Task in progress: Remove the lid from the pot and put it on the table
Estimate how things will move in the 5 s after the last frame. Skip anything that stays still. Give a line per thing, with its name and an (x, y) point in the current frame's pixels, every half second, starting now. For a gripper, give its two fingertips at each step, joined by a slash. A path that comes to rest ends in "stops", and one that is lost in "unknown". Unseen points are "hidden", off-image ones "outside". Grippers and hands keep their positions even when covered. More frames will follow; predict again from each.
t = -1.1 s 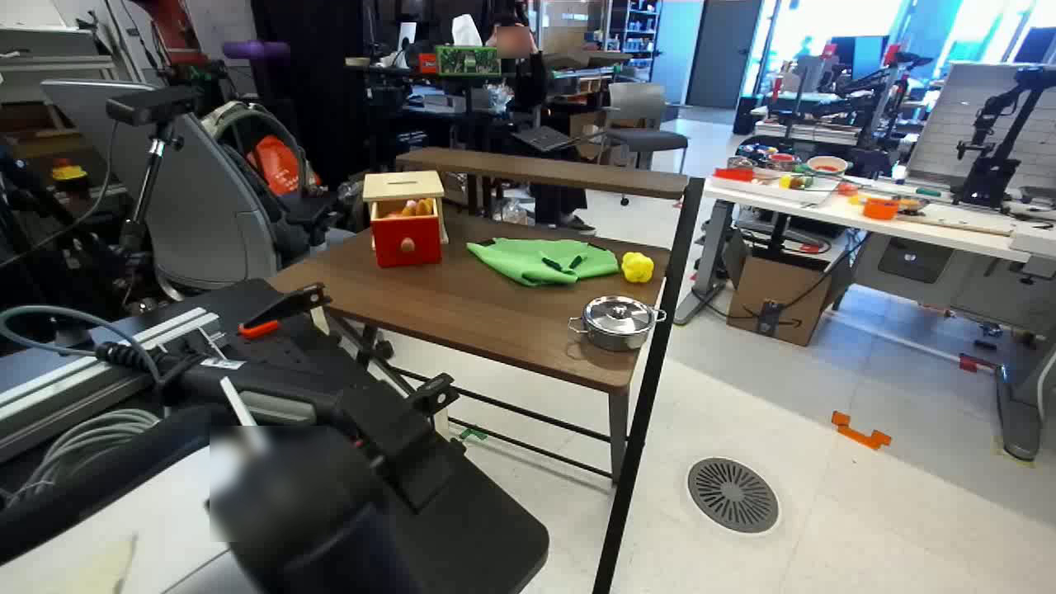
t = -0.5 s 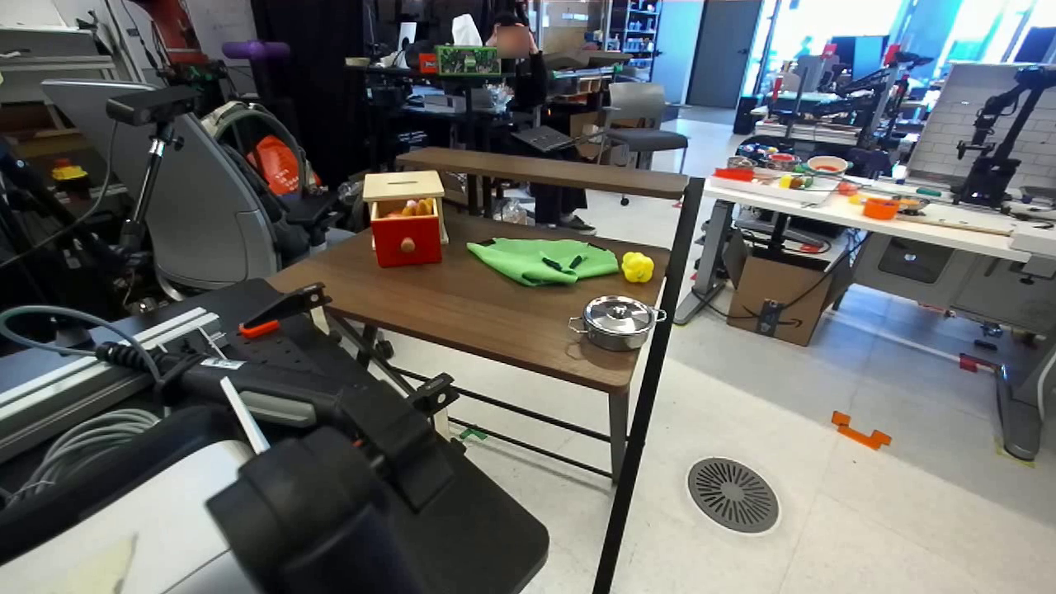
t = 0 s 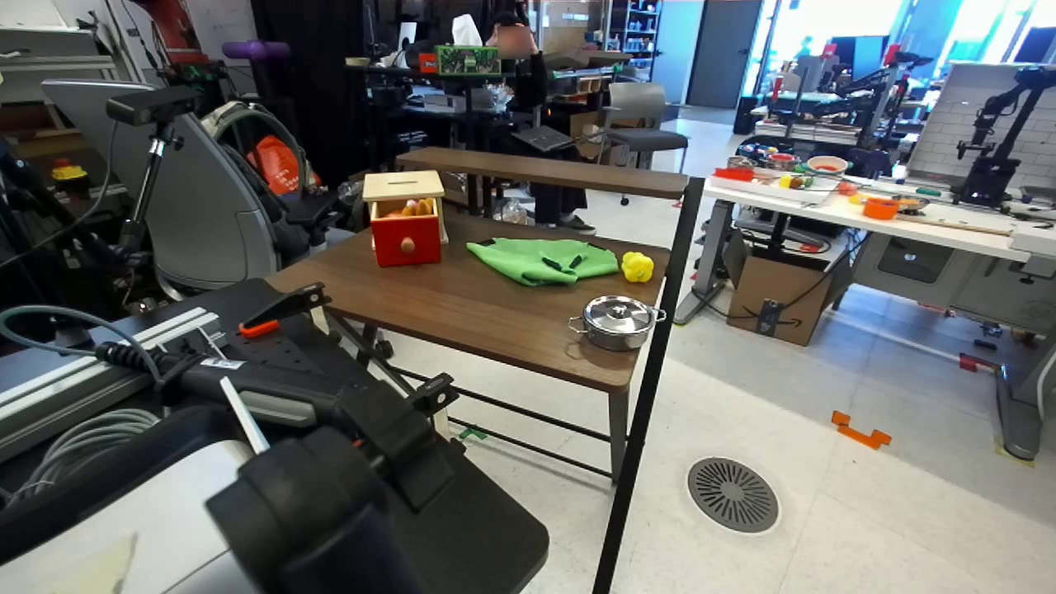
gripper: outside (584, 104)/(532, 97) (588, 188)/(544, 170) (612, 235)/(570, 214) (623, 271)/(582, 247) (618, 296)/(579, 270) (619, 314)/(581, 285) (627, 322)/(590, 293) (632, 328)/(597, 298) (626, 330)/(609, 315) (623, 323)/(623, 323)

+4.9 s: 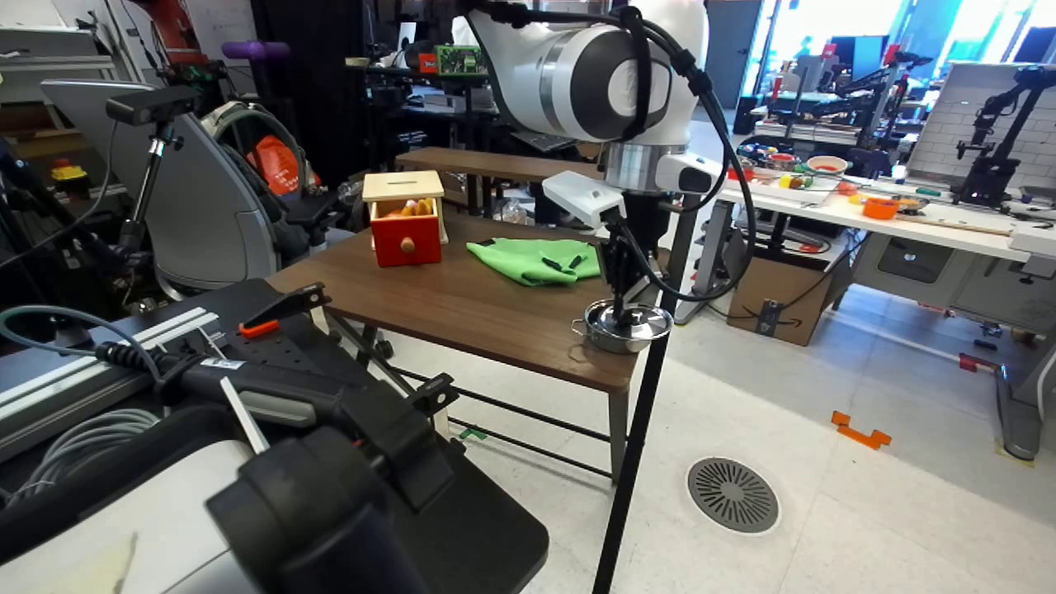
silver pot lid: (635, 322) (637, 322) (638, 322) (641, 324) (644, 320) (644, 302) (622, 289) (567, 286) (525, 287) (522, 306) (517, 317)
gripper: (623, 324)/(620, 322) (632, 327)/(621, 317) (647, 326)/(616, 300) (645, 326)/(622, 306) (644, 327)/(636, 320) (648, 323)/(640, 317) (616, 274)/(608, 269) (539, 269)/(532, 264) (525, 286)/(518, 281) (521, 304)/(514, 298) (517, 315)/(510, 309)

